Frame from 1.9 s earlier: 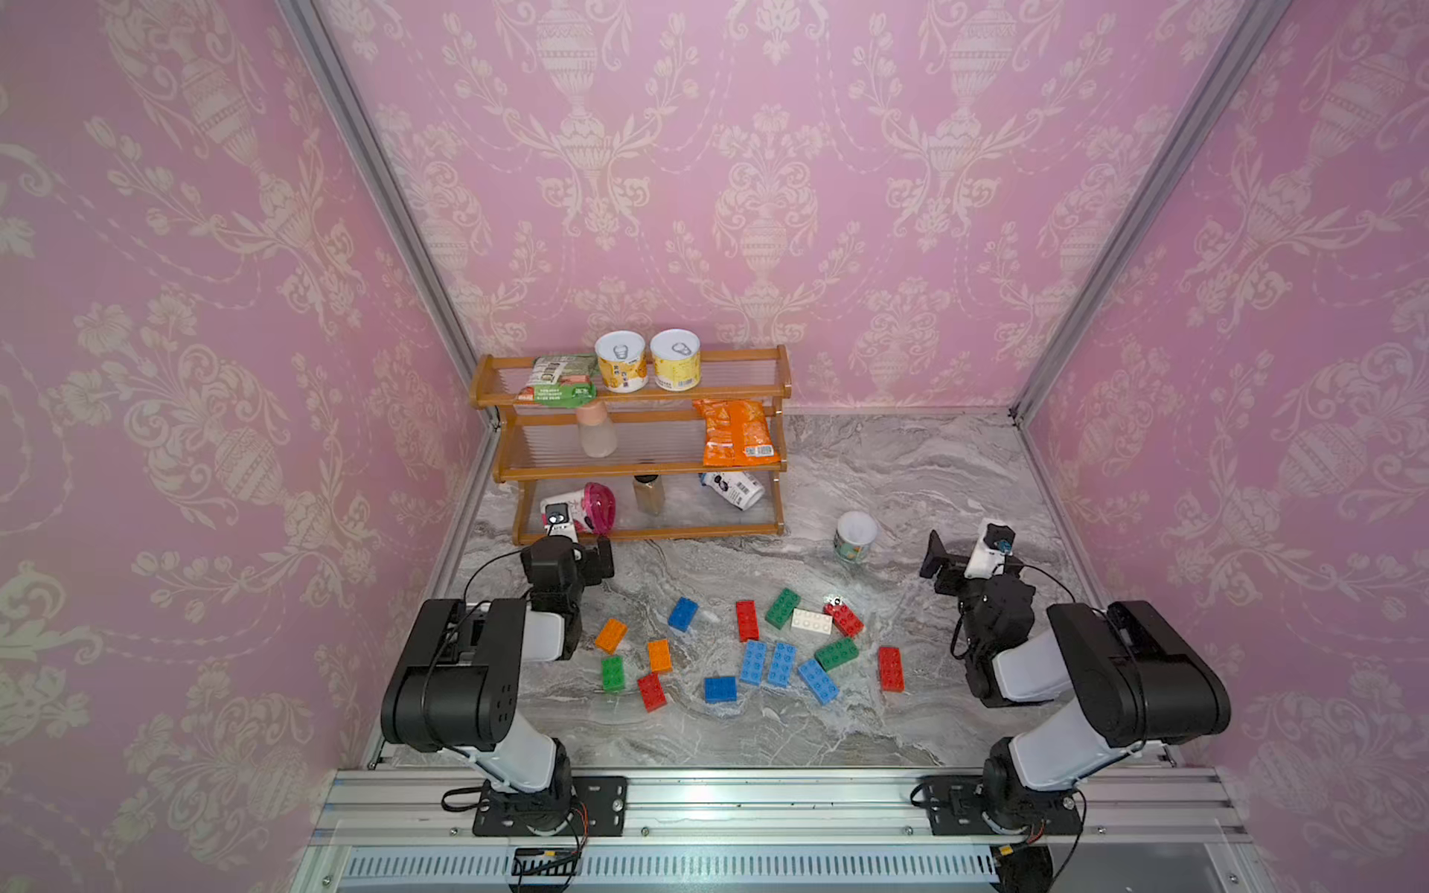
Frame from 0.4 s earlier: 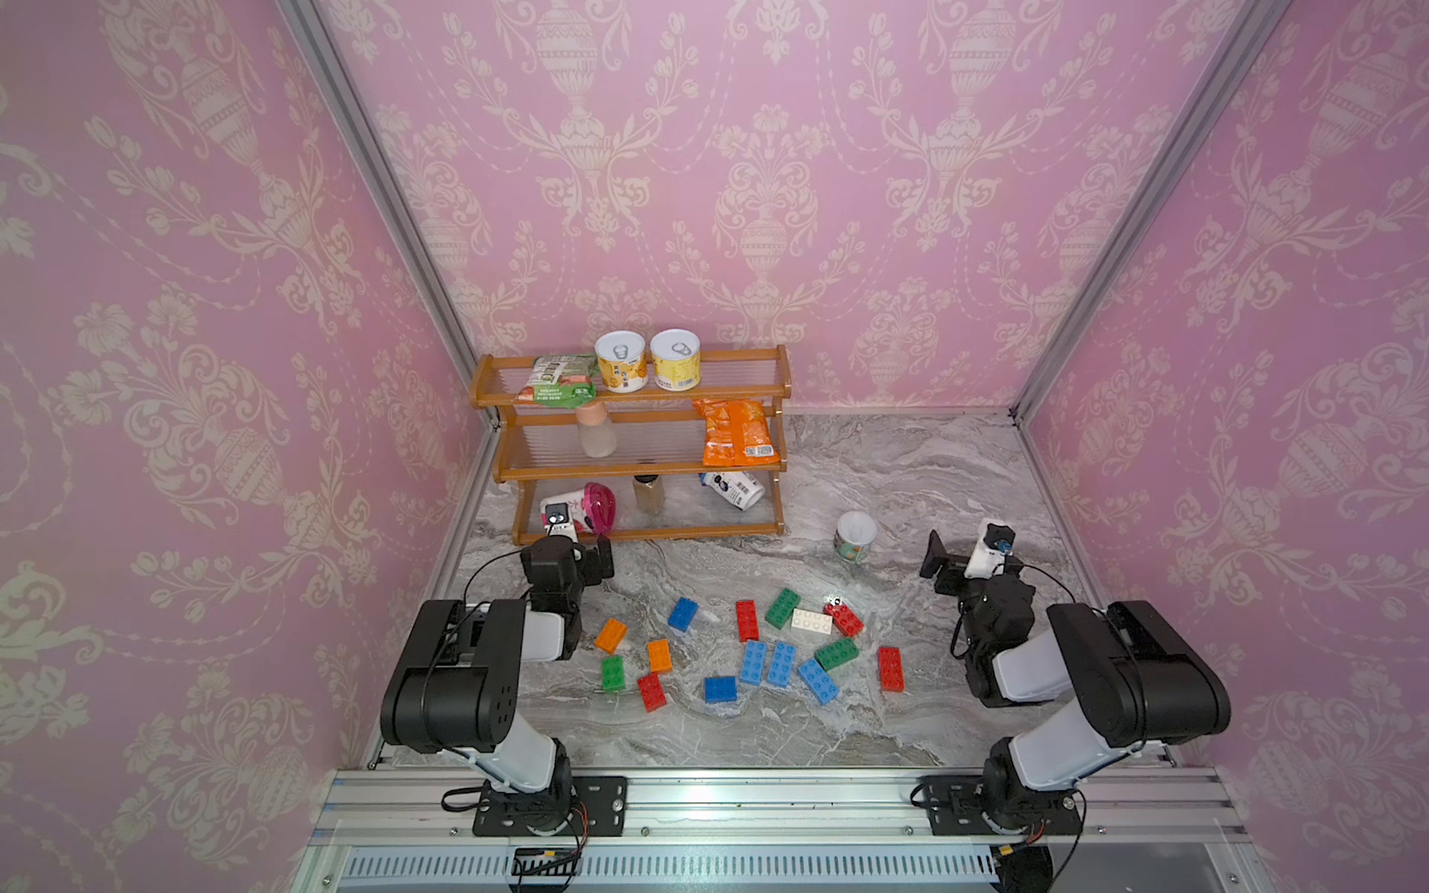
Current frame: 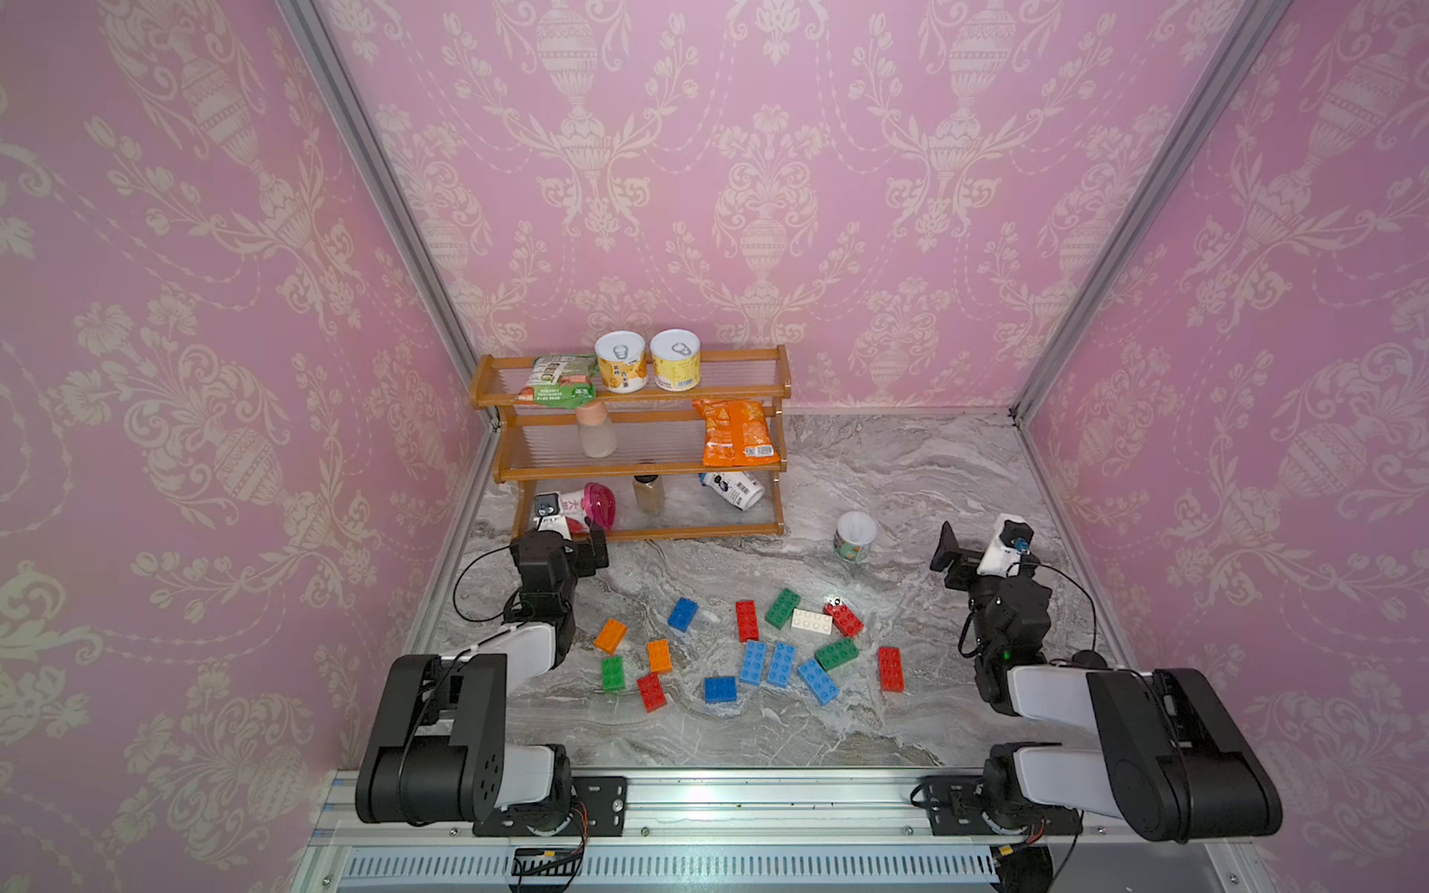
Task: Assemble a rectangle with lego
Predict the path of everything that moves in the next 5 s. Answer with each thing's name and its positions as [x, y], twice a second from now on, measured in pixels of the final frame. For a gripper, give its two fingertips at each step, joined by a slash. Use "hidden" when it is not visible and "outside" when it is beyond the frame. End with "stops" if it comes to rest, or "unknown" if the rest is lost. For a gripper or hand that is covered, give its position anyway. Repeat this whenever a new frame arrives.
robot's left gripper: [537, 531]/[594, 524] [526, 532]/[583, 517] [549, 538]/[602, 518] [612, 556]/[663, 544] [608, 563]/[661, 551] [630, 574]/[683, 572] [637, 581]/[689, 579] [634, 586]/[683, 584] [609, 644]/[650, 630] [625, 653]/[665, 640] [638, 655]/[669, 646]
robot's right gripper: [945, 523]/[1002, 534] [940, 519]/[1001, 534] [881, 599]/[942, 606] [856, 620]/[913, 630] [799, 654]/[843, 655] [811, 654]/[851, 660] [833, 644]/[869, 655] [830, 649]/[870, 661] [825, 644]/[867, 656] stops

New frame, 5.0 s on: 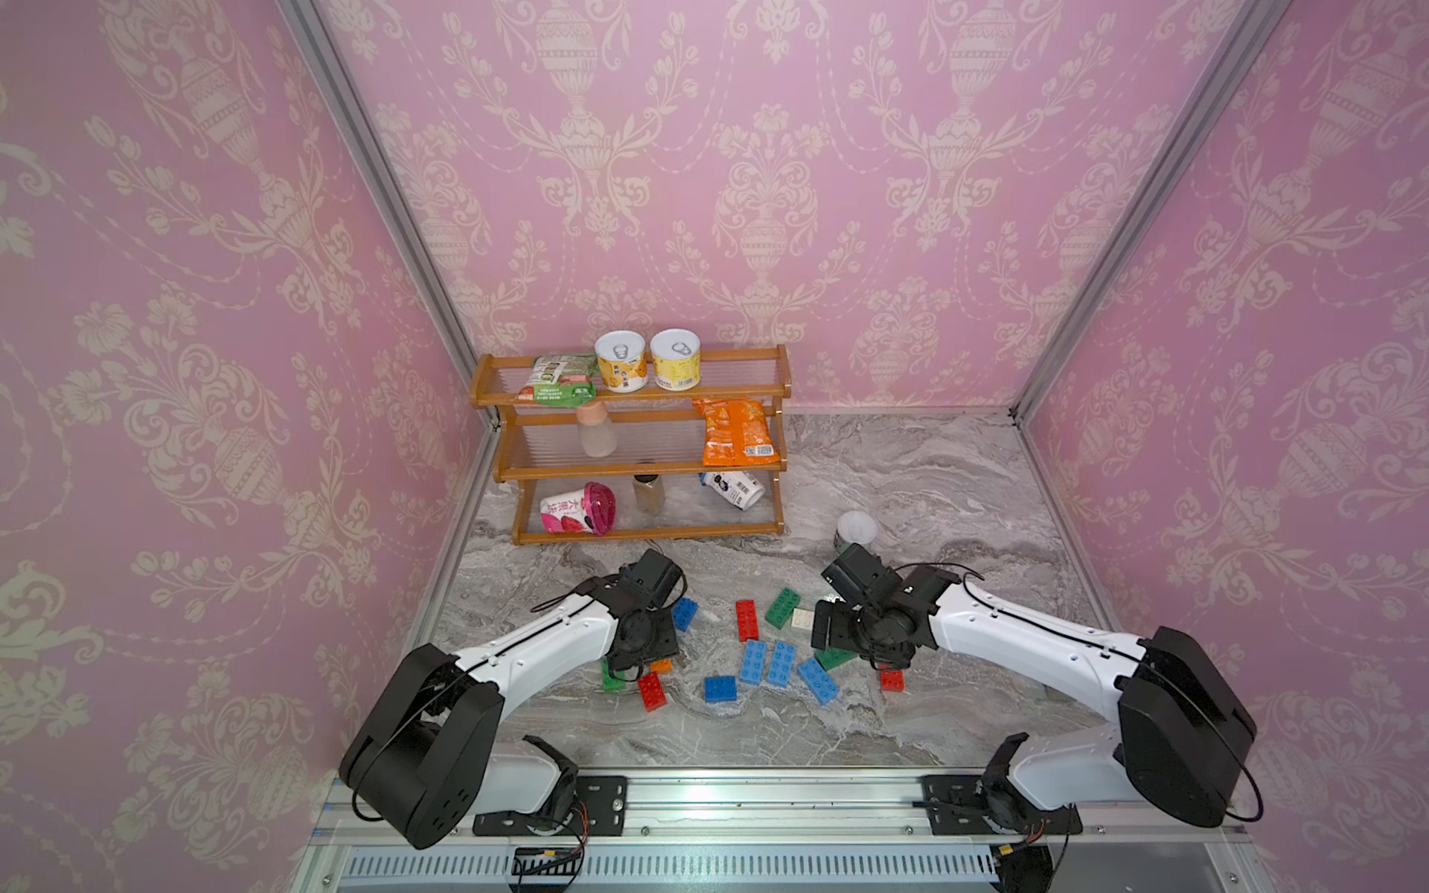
orange lego brick: [659, 656] [659, 643] [659, 622] [696, 609] [697, 602] [687, 602] [678, 603] stops
dark blue lego brick: [681, 614] [683, 614] [685, 612] [719, 613] [733, 612] stops
robot's left gripper: [639, 655]/[669, 646] [651, 633]/[669, 629] [645, 614]/[663, 612] [690, 600]/[707, 599] [694, 596]/[711, 594] [659, 595]/[677, 594] [656, 604]/[681, 602] [614, 597]/[650, 592] [588, 640]/[634, 632] [603, 643]/[621, 640] [613, 632]/[631, 628]
robot's right gripper: [815, 638]/[872, 651] [818, 627]/[876, 639] [816, 621]/[873, 634] [816, 611]/[872, 625] [819, 604]/[874, 620] [827, 603]/[882, 620] [849, 601]/[904, 621] stops

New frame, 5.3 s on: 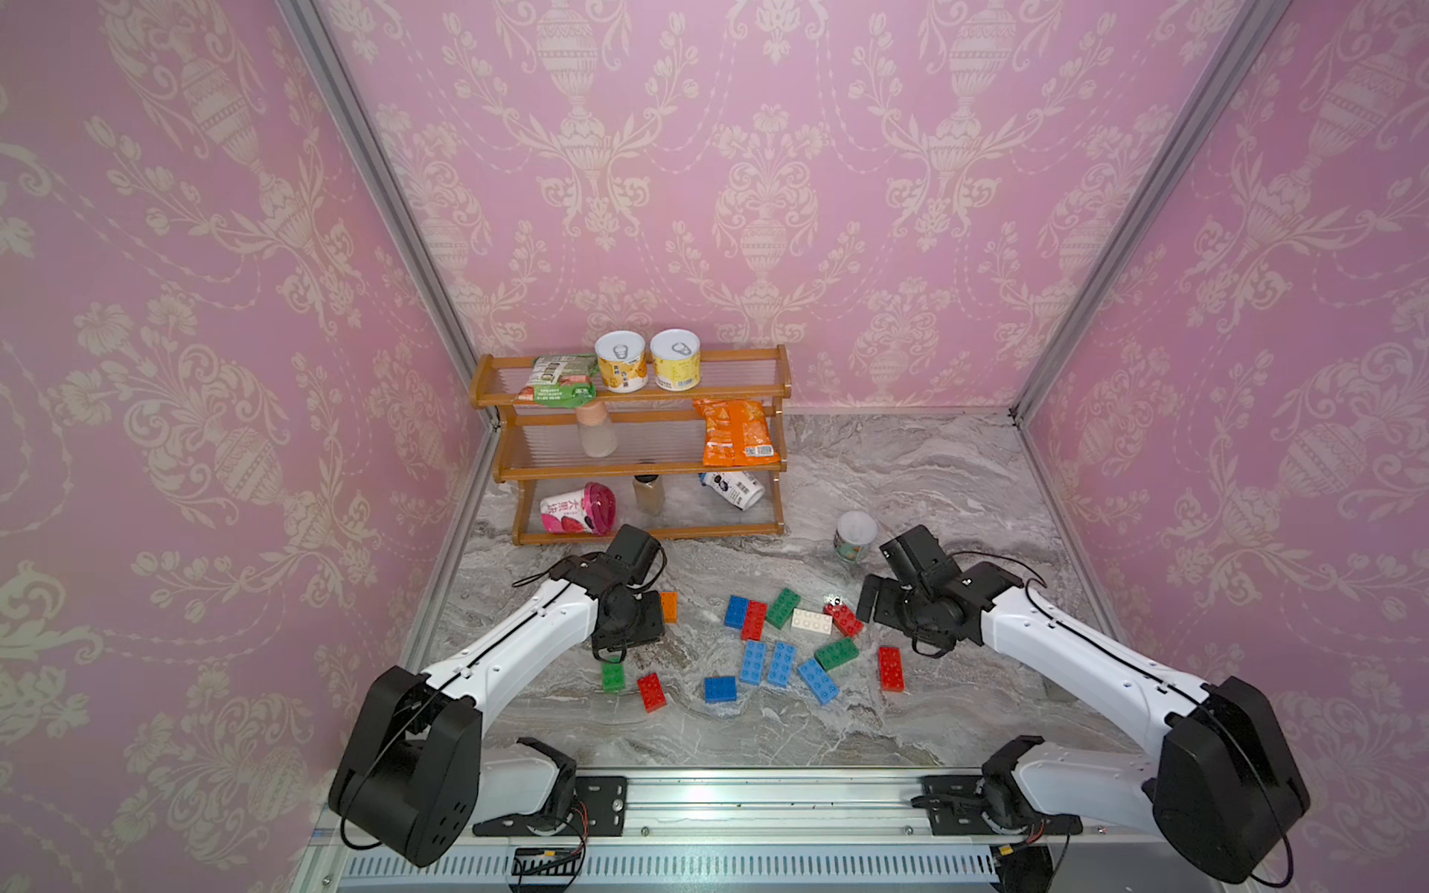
robot's left gripper: [635, 637]/[653, 633] [654, 653]/[673, 650] [658, 648]/[677, 645] [657, 645]/[678, 642] [656, 643]/[681, 639] [659, 639]/[681, 636] [649, 633]/[690, 627] [622, 623]/[681, 607] [652, 624]/[706, 612] [705, 604]/[742, 608] [716, 634]/[737, 640]

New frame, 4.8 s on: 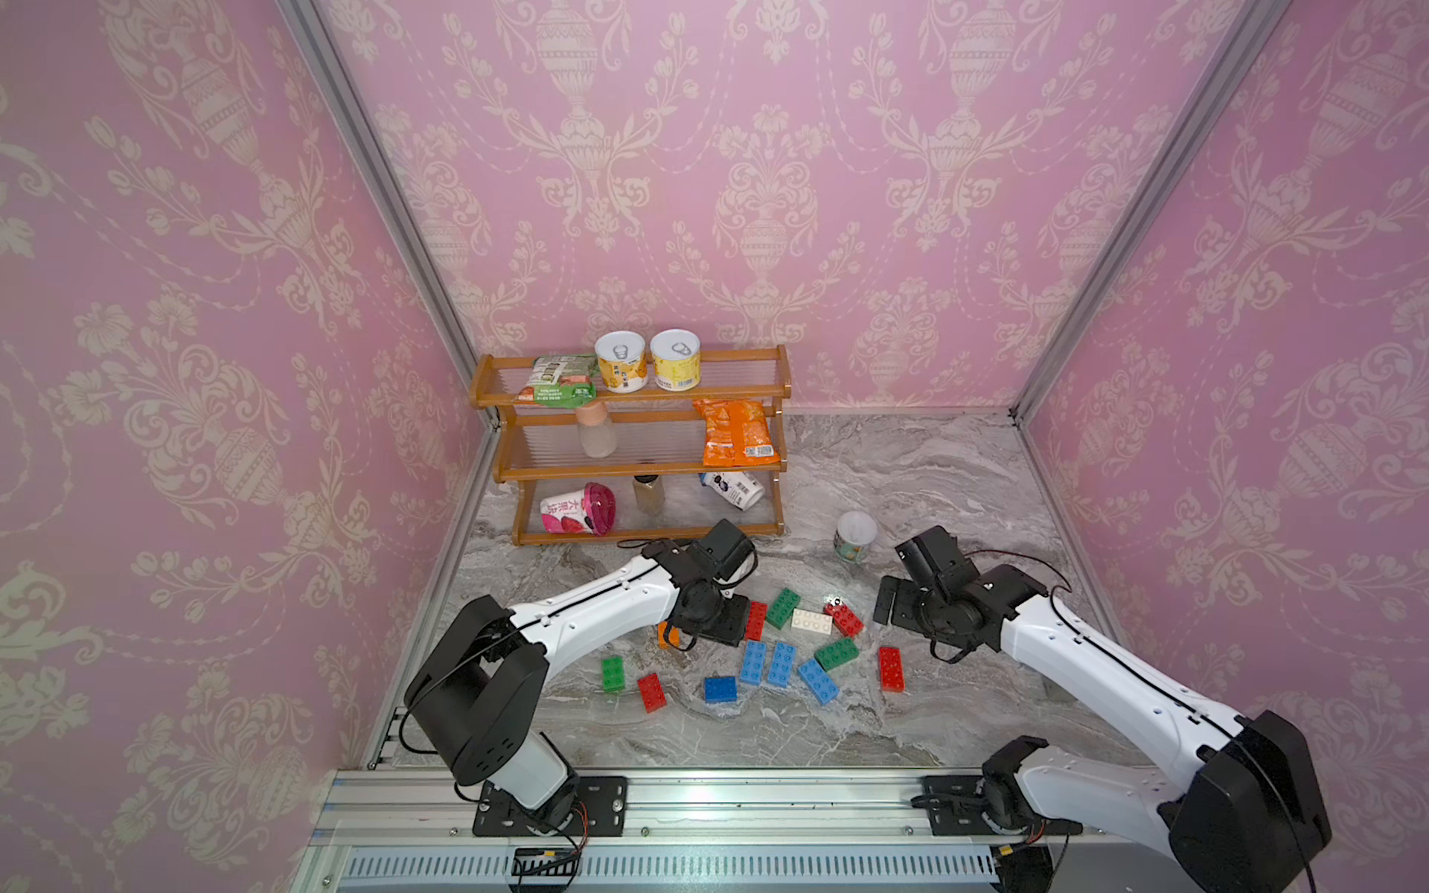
robot's left gripper: [717, 628]/[743, 635] [719, 653]/[735, 658] [748, 669]/[761, 675] [751, 647]/[786, 678] [760, 636]/[780, 684] [763, 651]/[778, 695] [769, 652]/[783, 690] [766, 653]/[783, 692] [765, 655]/[782, 690] [756, 613]/[785, 640] [676, 598]/[714, 598]

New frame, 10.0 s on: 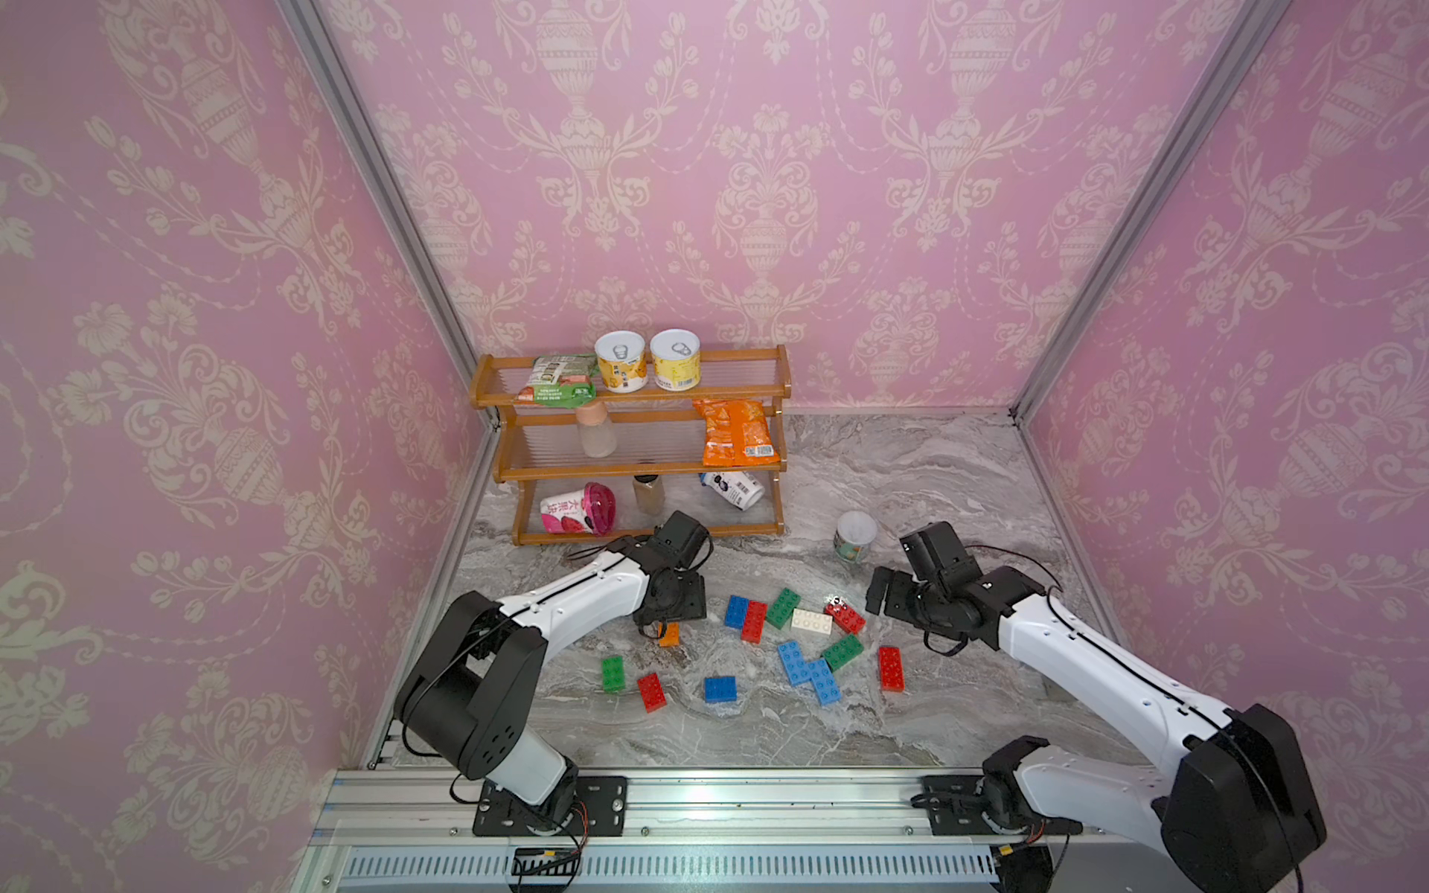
robot's left gripper: [660, 613]/[696, 609] [660, 614]/[697, 609] [660, 615]/[697, 609] [660, 615]/[697, 610] [660, 616]/[697, 611] [648, 622]/[701, 615] [656, 599]/[713, 594] [744, 586]/[792, 617] [776, 602]/[808, 641] [777, 624]/[807, 672] [773, 637]/[799, 680]
robot's right gripper: [868, 594]/[923, 612] [868, 594]/[923, 613] [870, 599]/[925, 617] [869, 601]/[923, 619] [869, 600]/[923, 619] [871, 599]/[925, 618] [875, 601]/[930, 621] [894, 610]/[951, 631] [916, 606]/[973, 631] stops

